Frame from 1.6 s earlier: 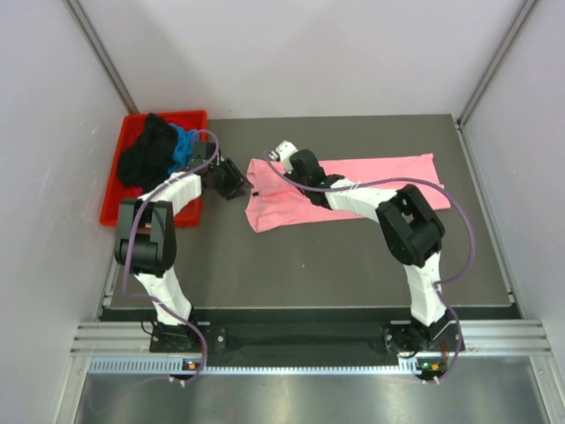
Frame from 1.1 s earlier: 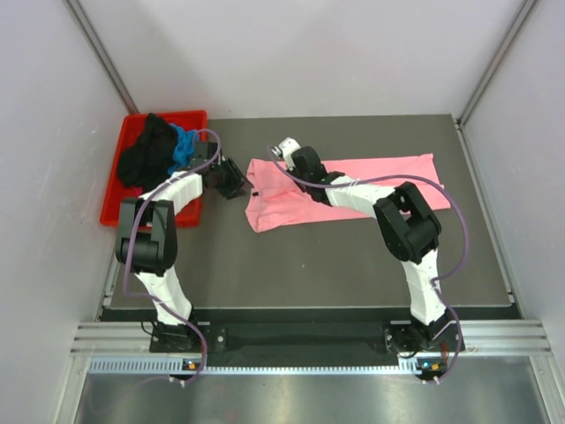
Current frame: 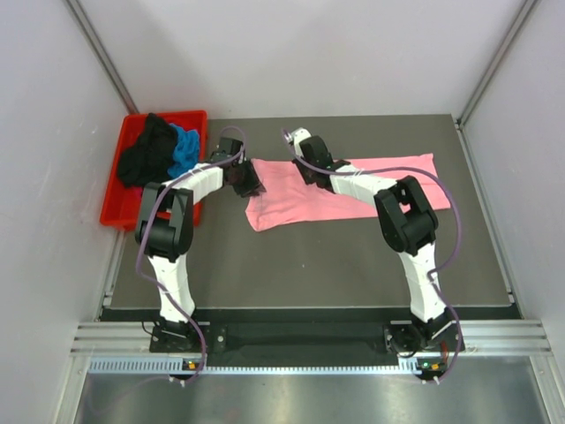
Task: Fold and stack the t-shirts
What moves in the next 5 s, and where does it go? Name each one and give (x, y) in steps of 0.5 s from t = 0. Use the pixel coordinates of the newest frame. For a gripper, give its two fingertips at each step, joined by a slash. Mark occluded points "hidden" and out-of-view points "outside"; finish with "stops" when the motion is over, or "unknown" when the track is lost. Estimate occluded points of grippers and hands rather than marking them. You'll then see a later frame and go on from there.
robot's left gripper: (260, 194)/(265, 191) (254, 215)/(262, 212) (255, 229)/(265, 227) (257, 229)/(266, 227) (261, 211)/(261, 211) (250, 204)/(259, 202) (254, 178)/(262, 176) (262, 179)/(269, 178) (265, 179)/(268, 178) (268, 175)/(268, 175) (268, 171)/(268, 171)
robot's right gripper: (307, 173)/(307, 173) (320, 171)/(326, 169) (391, 192)/(395, 193) (418, 195)/(422, 197) (423, 200)/(424, 200) (408, 194)/(412, 196) (320, 169)/(324, 169) (313, 182)/(317, 181) (308, 182)/(311, 181) (310, 181)/(310, 181) (313, 172)/(313, 172)

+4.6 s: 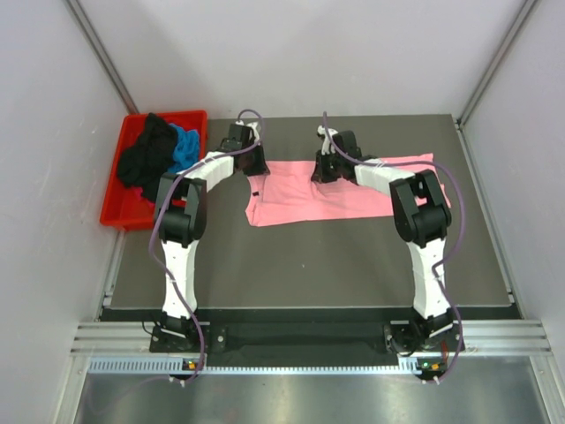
robot's left gripper: (269, 173)/(269, 173) (268, 170)/(268, 170) (271, 164)/(271, 164) (274, 160)/(274, 160) (279, 159)/(279, 159) (282, 156)/(282, 156) (257, 158)/(266, 156) (245, 207)/(255, 205) (243, 222)/(249, 220) (235, 213)/(244, 210) (243, 229)/(252, 226)
robot's right gripper: (312, 179)/(312, 179) (313, 171)/(313, 171) (315, 177)/(315, 177) (318, 174)/(318, 174) (320, 176)/(320, 176) (321, 177)/(321, 177) (339, 178)/(343, 179) (402, 187)/(405, 189) (417, 201)/(419, 202) (424, 204)/(429, 207) (446, 204)/(452, 207)

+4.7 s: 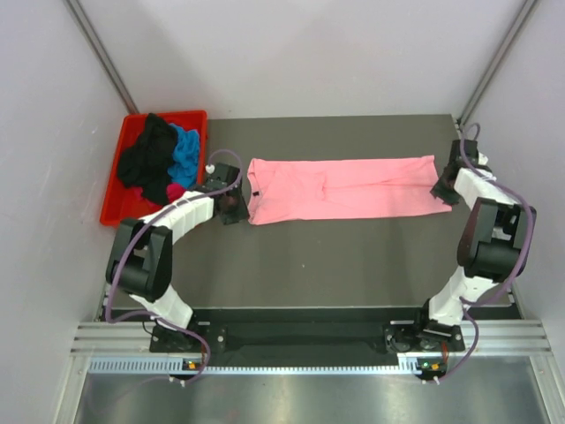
robot's left gripper: (240, 221)/(248, 218) (242, 227)/(249, 225) (236, 226)/(247, 222) (244, 228)/(254, 223) (241, 220)/(241, 220) (238, 220)/(238, 220) (237, 220)/(237, 220) (228, 217)/(229, 217) (227, 192)/(234, 189) (239, 220)/(247, 218) (241, 231)/(252, 227)
robot's right gripper: (438, 198)/(444, 202) (448, 210)/(451, 212) (451, 213)/(452, 214) (448, 211)/(451, 213) (436, 168)/(440, 170) (434, 185)/(439, 187) (441, 188)/(441, 188) (444, 197)/(445, 198) (435, 190)/(448, 197) (350, 180)/(376, 183) (324, 196)/(350, 195)

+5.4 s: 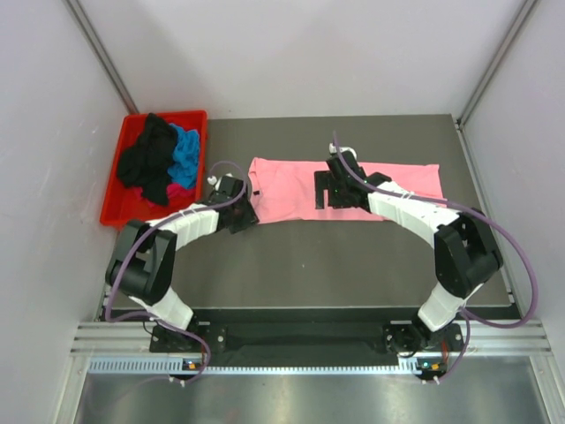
pink t-shirt: (346, 193) (344, 190) (334, 186) (328, 184) (325, 183) (324, 182) (324, 182) (324, 182) (319, 184) (313, 194) (309, 205)
robot's left gripper: (246, 227)/(257, 221) (245, 205)/(245, 205) (238, 177)/(238, 177) (234, 158)/(234, 158) (236, 153)/(236, 153) (236, 150)/(236, 150) (237, 153)/(237, 153) (237, 153)/(237, 153) (234, 151)/(234, 151) (230, 147)/(230, 147) (228, 148)/(231, 147)
robot's right gripper: (319, 203)/(345, 201) (325, 202)/(351, 200) (329, 191)/(356, 191) (342, 185)/(368, 186) (359, 217)/(373, 212) (363, 234)/(373, 223) (374, 239)/(380, 231) (380, 243)/(383, 238) (365, 241)/(365, 241) (345, 267)/(345, 267) (322, 286)/(324, 282)

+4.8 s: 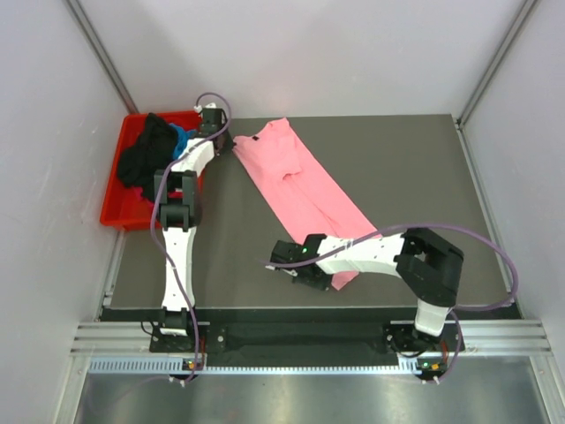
robot's left gripper: (230, 148)/(230, 148) (221, 145)/(230, 141) (233, 147)/(242, 143) (237, 162)/(246, 157) (231, 162)/(240, 157) (235, 157)/(244, 152) (234, 157)/(241, 152) (239, 152)/(240, 151) (242, 145)/(242, 145) (242, 145)/(247, 140) (220, 165)/(227, 160)
robot's right gripper: (329, 281)/(329, 280) (307, 281)/(313, 266) (322, 184)/(334, 179) (330, 167)/(341, 165) (313, 152)/(326, 152) (304, 146)/(314, 148) (302, 147)/(310, 149) (302, 147)/(308, 149) (309, 146)/(309, 146) (319, 149)/(320, 149) (329, 165)/(337, 164)

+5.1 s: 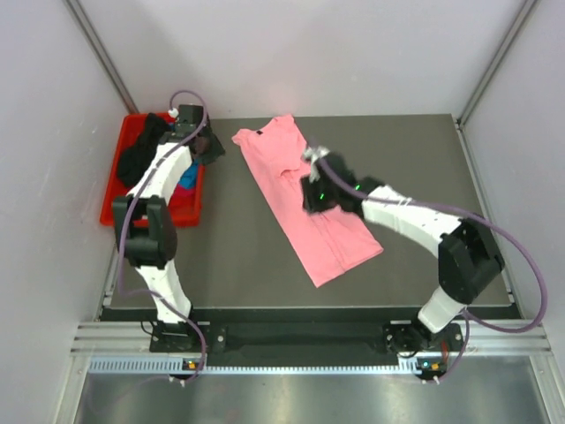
pink t-shirt: (305, 201) (305, 201) (305, 201) (304, 203) (297, 210) stops
robot's left gripper: (215, 158)/(223, 153) (193, 131)/(203, 125) (197, 150)/(206, 144) (195, 157)/(205, 150) (192, 161)/(203, 154) (221, 216)/(232, 212) (250, 294)/(261, 289) (271, 283)/(281, 279) (309, 261)/(317, 260) (317, 268)/(325, 266) (321, 271)/(323, 271)
robot's right gripper: (306, 206)/(314, 203) (302, 270)/(309, 265) (306, 277)/(312, 273) (307, 277)/(307, 277) (280, 288)/(280, 288) (291, 285)/(299, 281) (346, 277)/(360, 278) (352, 274)/(364, 276) (354, 268)/(365, 270) stops

